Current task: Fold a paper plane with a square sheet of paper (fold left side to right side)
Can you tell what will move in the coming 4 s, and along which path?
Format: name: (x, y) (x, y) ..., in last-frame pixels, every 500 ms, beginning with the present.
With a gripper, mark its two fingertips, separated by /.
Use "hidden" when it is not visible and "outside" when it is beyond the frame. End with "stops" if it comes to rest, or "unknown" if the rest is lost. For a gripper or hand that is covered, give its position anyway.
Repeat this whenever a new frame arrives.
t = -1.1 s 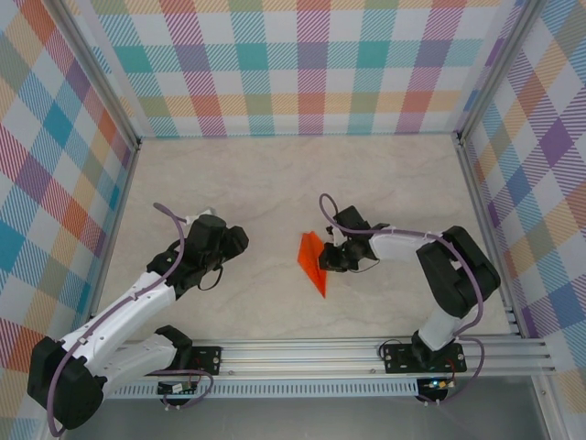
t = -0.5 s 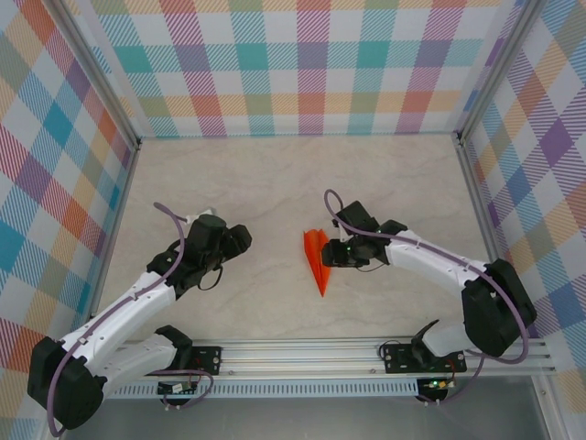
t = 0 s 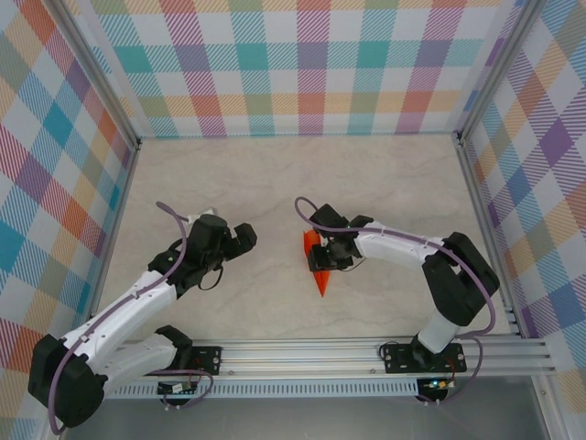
orange paper plane: (317, 256) (316, 255) (317, 215) (314, 208) stops
robot's left gripper: (219, 246)/(248, 233) (220, 247)/(249, 235) (223, 251)/(253, 241) (220, 255)/(250, 246) (219, 256)/(250, 248) (218, 254)/(250, 246) (186, 230)/(219, 218) (167, 229)/(201, 220) (183, 226)/(215, 223)
robot's right gripper: (314, 267)/(326, 265) (315, 270)/(320, 270) (317, 223)/(319, 223) (314, 221)/(317, 220) (313, 221)/(318, 220) (311, 215)/(324, 213) (360, 203)/(395, 201) (399, 223)/(430, 229) (387, 214)/(417, 215)

